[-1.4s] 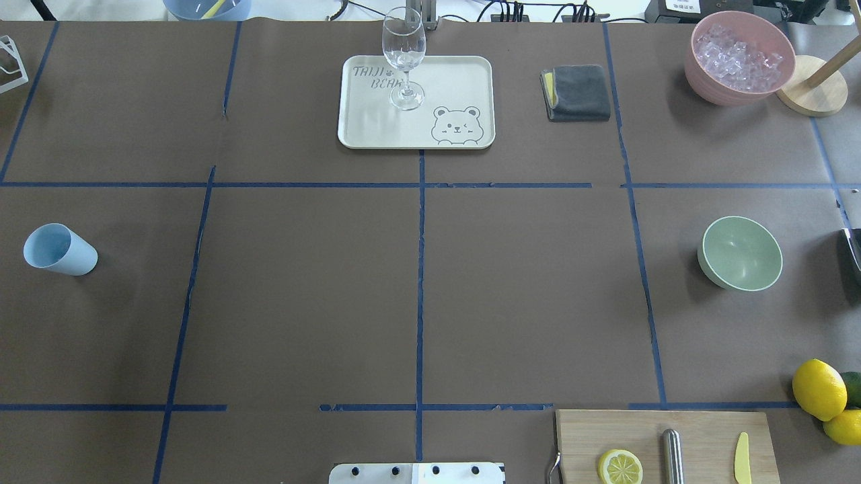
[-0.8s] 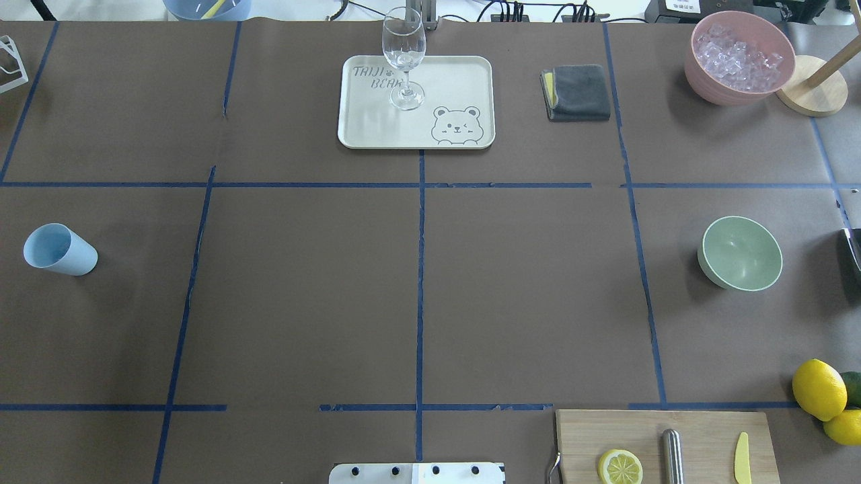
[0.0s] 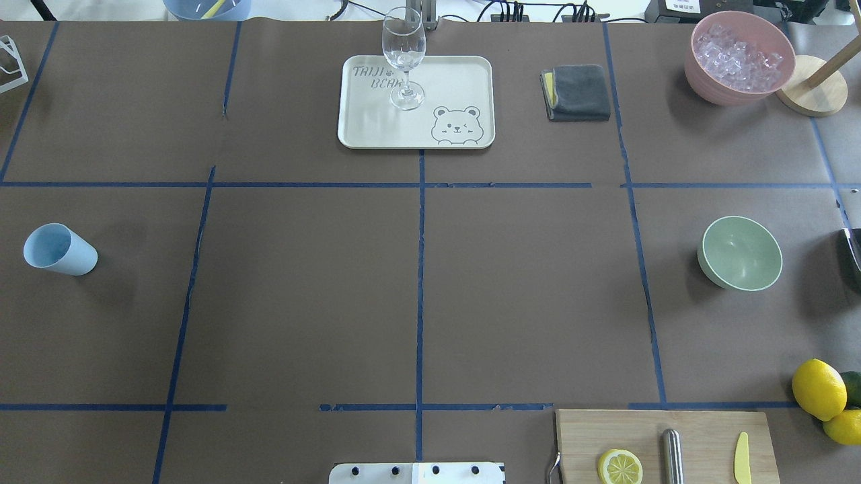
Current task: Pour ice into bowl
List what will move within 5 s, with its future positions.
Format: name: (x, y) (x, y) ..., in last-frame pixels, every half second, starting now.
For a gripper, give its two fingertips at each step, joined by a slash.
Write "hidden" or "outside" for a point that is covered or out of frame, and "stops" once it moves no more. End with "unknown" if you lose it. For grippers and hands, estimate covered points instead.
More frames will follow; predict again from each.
green bowl: (740, 253) (740, 253) (740, 253) (737, 253) (732, 253) (700, 239) (646, 212) (591, 187) (527, 194) (463, 202) (443, 207)
robot's left gripper: outside outside outside outside outside outside outside/(41, 241) (8, 262)/(60, 267) (10, 263)/(63, 268) (41, 252)/(93, 256) (45, 244)/(97, 247)
robot's right gripper: outside (834, 188)/outside (779, 226)/(823, 234) (753, 250)/(796, 256) (754, 254)/(772, 256) (748, 256)/(750, 257) (710, 221)/(712, 222) (619, 202)/(621, 203) (541, 205)/(544, 206) (493, 217)/(496, 218) (481, 224)/(484, 225)

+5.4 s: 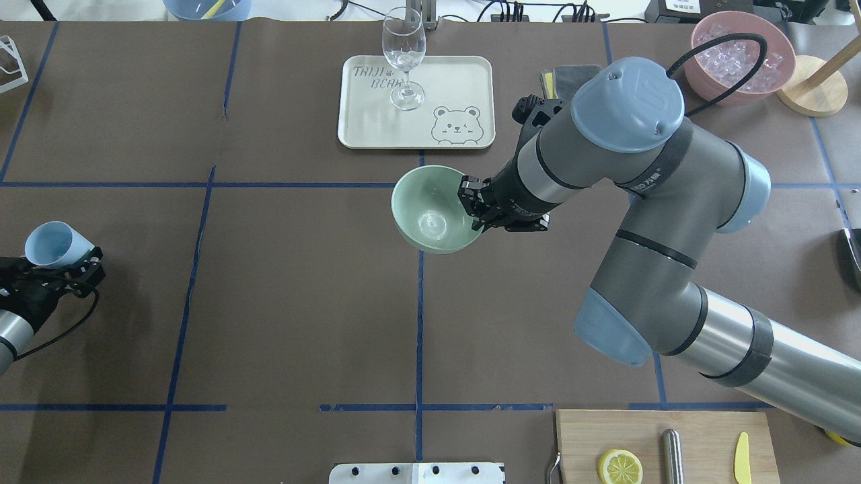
light blue cup: (62, 247) (63, 245) (57, 215) (76, 196) (94, 176) (141, 178) (204, 205) (240, 221) (257, 220) (268, 217) (266, 213)
green bowl: (437, 210) (428, 213) (369, 222) (351, 242) (340, 254) stops
clear ice cubes: hidden hidden hidden hidden hidden hidden (202, 209) (233, 224) (252, 225) hidden hidden
robot's left gripper: (53, 243)/(103, 246) (60, 236)/(97, 238) (59, 201)/(99, 206) (76, 182)/(115, 189) (94, 167)/(136, 179) (139, 155)/(186, 170) (184, 190)/(226, 207) (220, 201)/(255, 221) (237, 194)/(264, 215) (250, 190)/(267, 212) (256, 186)/(262, 208)
robot's right gripper: (475, 226)/(477, 227) (447, 228)/(449, 229) (390, 242)/(392, 243) (374, 261)/(377, 261) (362, 244)/(388, 252) (397, 211)/(447, 230) (433, 211)/(484, 230) (440, 212)/(491, 232) (451, 217)/(502, 236) (460, 220)/(511, 238) (460, 220)/(511, 237)

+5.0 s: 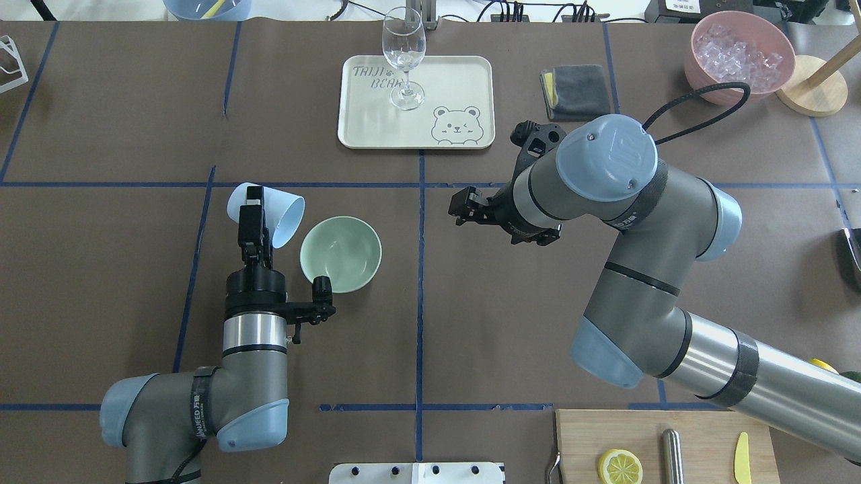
light blue cup: (266, 212) (265, 208) (266, 206) (266, 205) (269, 206) (274, 209) (266, 206) (208, 200) (139, 196) (94, 200) (56, 200)
clear ice cubes: hidden (301, 233) (317, 244) (334, 256) (344, 263) stops
robot's left gripper: (256, 186)/(262, 208) (259, 181)/(255, 202) (261, 181)/(254, 201) (261, 180)/(254, 201) (263, 174)/(256, 197) (271, 180)/(266, 209) (259, 171)/(261, 207) (189, 164)/(203, 202) (106, 166)/(132, 204) (64, 180)/(104, 210) (39, 186)/(85, 205)
robot's right gripper: (460, 220)/(511, 237) (459, 220)/(510, 237) (459, 220)/(509, 237) (459, 220)/(509, 237) (458, 221)/(509, 238) (457, 220)/(508, 237) (452, 222)/(502, 239) (446, 222)/(497, 239) (444, 228)/(495, 245) stops

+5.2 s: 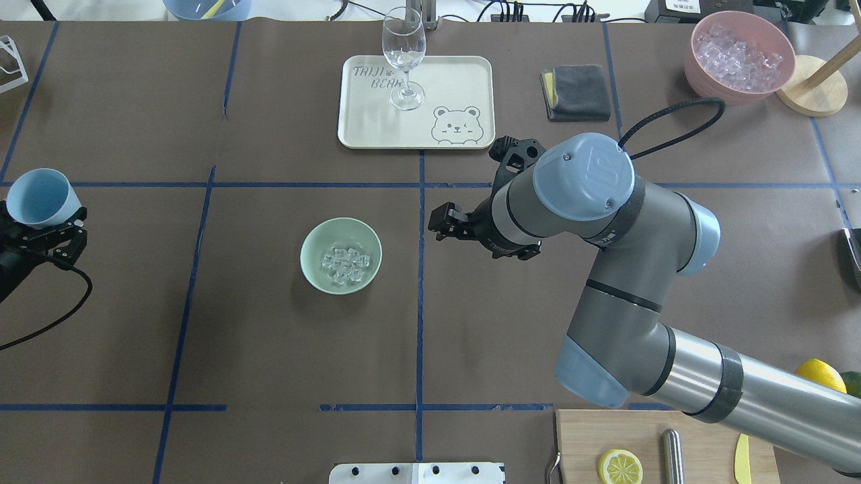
light blue cup: (44, 200) (60, 213) (71, 223) (76, 233) (81, 238) stops
green bowl: (340, 255) (340, 255) (340, 255) (340, 255) (340, 255) (340, 255) (340, 256) (341, 259) (334, 238) (407, 221) (523, 229)
clear ice cubes: (344, 263) (344, 263) (344, 263) (344, 263) (344, 263) (344, 264) (344, 265) (344, 267) (336, 248) (404, 235) (515, 243)
robot's left gripper: (40, 190)/(85, 207) (56, 206)/(97, 212) (74, 222)/(111, 223) (72, 230)/(110, 231) (79, 236)/(116, 237) (67, 237)/(119, 240) (55, 229)/(109, 234) (50, 221)/(106, 229) (49, 209)/(106, 220) (39, 192)/(98, 207) (38, 160)/(101, 184)
robot's right gripper: (441, 235)/(492, 251) (435, 238)/(486, 254) (398, 236)/(449, 252) (374, 233)/(425, 250) (364, 233)/(414, 249) (357, 243)/(406, 258) (362, 261)/(401, 272) (374, 268)/(386, 272) (372, 251)/(374, 252) (443, 234)/(446, 235) (543, 222)/(546, 222)

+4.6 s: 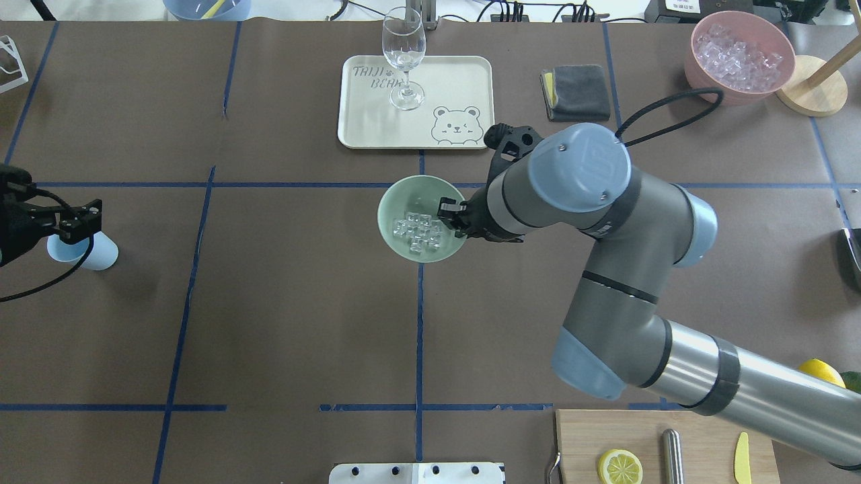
green bowl: (422, 218) (547, 232) (671, 246) (743, 256) (759, 262) (767, 265) stops
clear ice cubes: (418, 233) (539, 245) (659, 257) (729, 266) (747, 272) (755, 274) stops
robot's left gripper: (39, 187)/(100, 203) (31, 151)/(94, 177) outside/(46, 157) outside/(31, 156) outside/(26, 156) outside/(17, 157) outside outside outside outside outside
robot's right gripper: (460, 231)/(463, 232) (568, 221)/(571, 221) (698, 243)/(700, 243) (785, 265)/(787, 265) (784, 262)/(798, 263) (796, 253)/(838, 254) (848, 247)/outside outside outside outside outside

